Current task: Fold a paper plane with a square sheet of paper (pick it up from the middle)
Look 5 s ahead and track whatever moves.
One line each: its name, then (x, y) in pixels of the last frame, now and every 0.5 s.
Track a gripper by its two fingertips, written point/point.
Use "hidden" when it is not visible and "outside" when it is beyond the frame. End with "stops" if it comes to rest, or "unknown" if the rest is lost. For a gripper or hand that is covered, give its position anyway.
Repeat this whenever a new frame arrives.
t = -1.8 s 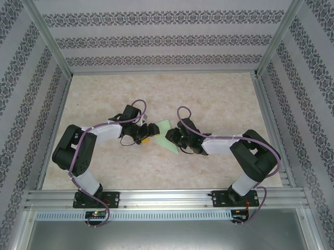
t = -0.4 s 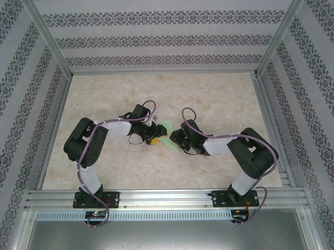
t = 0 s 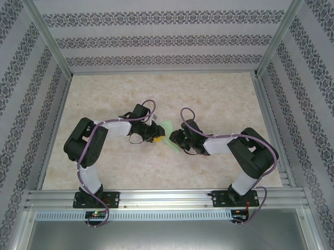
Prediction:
robot's left gripper: (162, 139)/(165, 136) (164, 137)/(164, 137) (165, 134)/(165, 134) (165, 134)/(165, 134) (164, 134)/(164, 134) (154, 128)/(159, 124) (149, 128)/(154, 124) (152, 135)/(156, 132) (155, 135)/(158, 133) (157, 137)/(160, 135) (158, 139)/(161, 137)
robot's right gripper: (171, 138)/(174, 140) (170, 132)/(177, 132) (170, 144)/(177, 138) (167, 143)/(173, 138) (168, 138)/(170, 137) (170, 141)/(170, 140) (169, 137)/(169, 137) (164, 140)/(165, 140) (164, 139)/(164, 139) (163, 142)/(163, 142) (163, 143)/(163, 143)

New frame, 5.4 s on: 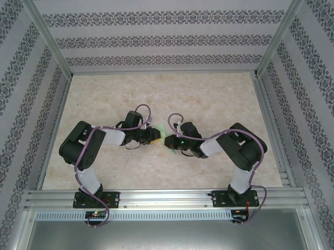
robot's left gripper: (159, 139)/(162, 137) (160, 139)/(162, 137) (160, 139)/(162, 138) (160, 139)/(162, 138) (160, 138)/(163, 137) (164, 141)/(167, 140) (164, 144)/(166, 143) stops
robot's right gripper: (164, 142)/(164, 142) (163, 142)/(164, 142) (164, 144)/(166, 144) (166, 146)/(168, 146) (167, 147)/(167, 147) (167, 147)/(167, 147) (167, 147)/(167, 147) (168, 148)/(169, 148) (169, 149)/(169, 149) stops

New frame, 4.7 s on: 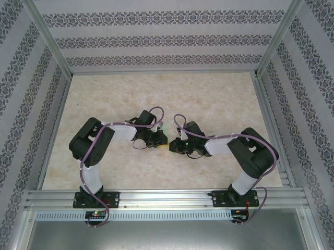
robot's left gripper: (166, 145)/(167, 144) (166, 145)/(167, 145) (166, 145)/(167, 145) (166, 145)/(167, 145) (166, 145)/(167, 145) (165, 145)/(167, 145) (166, 145)/(167, 145) (165, 144)/(167, 143) (165, 136)/(167, 136) (162, 138)/(164, 137) (161, 137)/(163, 137)

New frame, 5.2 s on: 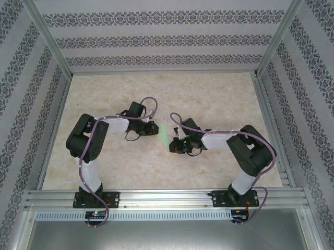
robot's left gripper: (156, 133)/(158, 132) (152, 126)/(154, 126) (142, 117)/(144, 117) (162, 129)/(163, 129) (165, 140)/(166, 140) (158, 133)/(160, 132) (146, 121)/(148, 121) (135, 114)/(142, 112) (145, 128)/(159, 127) (159, 130)/(174, 132) (156, 132)/(167, 133)
robot's right gripper: (170, 152)/(170, 152) (170, 152)/(170, 152) (169, 151)/(170, 151) (169, 151)/(170, 151) (169, 151)/(170, 151) (170, 152)/(170, 152) (169, 151)/(170, 151) (170, 133)/(179, 135) (193, 122)/(210, 127) (207, 124)/(223, 130) (204, 126)/(220, 132)

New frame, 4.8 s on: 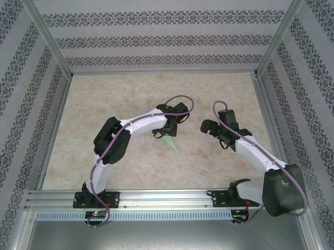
light green folded paper: (164, 134) (165, 135) (166, 134) (166, 129) (173, 122) (171, 131) (171, 136) (171, 136) (171, 136) (171, 136) (174, 135)
robot's left gripper: (157, 131)/(169, 132) (156, 133)/(164, 134) (159, 136)/(162, 135) (163, 123)/(163, 123) (167, 121)/(167, 121) (168, 133)/(168, 133) (165, 135)/(165, 135) (165, 135)/(165, 135) (165, 135)/(165, 135) (165, 135)/(165, 135) (159, 132)/(163, 130)
robot's right gripper: (205, 126)/(221, 132) (204, 126)/(220, 132) (204, 126)/(220, 132) (202, 126)/(218, 131) (202, 124)/(215, 130) (179, 135)/(185, 137) (169, 137)/(174, 138) (169, 141)/(175, 142) (169, 143)/(176, 145) (167, 144)/(174, 145) (175, 143)/(176, 143)

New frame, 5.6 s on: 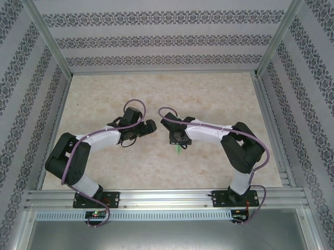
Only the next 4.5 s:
light green folded paper: (177, 133) (177, 132) (177, 131) (177, 129) (177, 127) (175, 120) (176, 117) stops
robot's left gripper: (139, 133)/(153, 127) (134, 135)/(150, 129) (131, 134)/(147, 128) (131, 134)/(147, 129) (132, 135)/(148, 129) (132, 135)/(148, 130) (129, 132)/(146, 127) (100, 113)/(118, 107) (90, 125)/(108, 121) (97, 116)/(115, 115)
robot's right gripper: (178, 141)/(179, 141) (177, 141)/(180, 142) (177, 139)/(179, 139) (177, 135)/(179, 135) (178, 132)/(179, 132) (175, 124)/(175, 124) (171, 116)/(180, 117) (209, 97)/(229, 103) (233, 117)/(252, 124) (225, 110)/(244, 114)

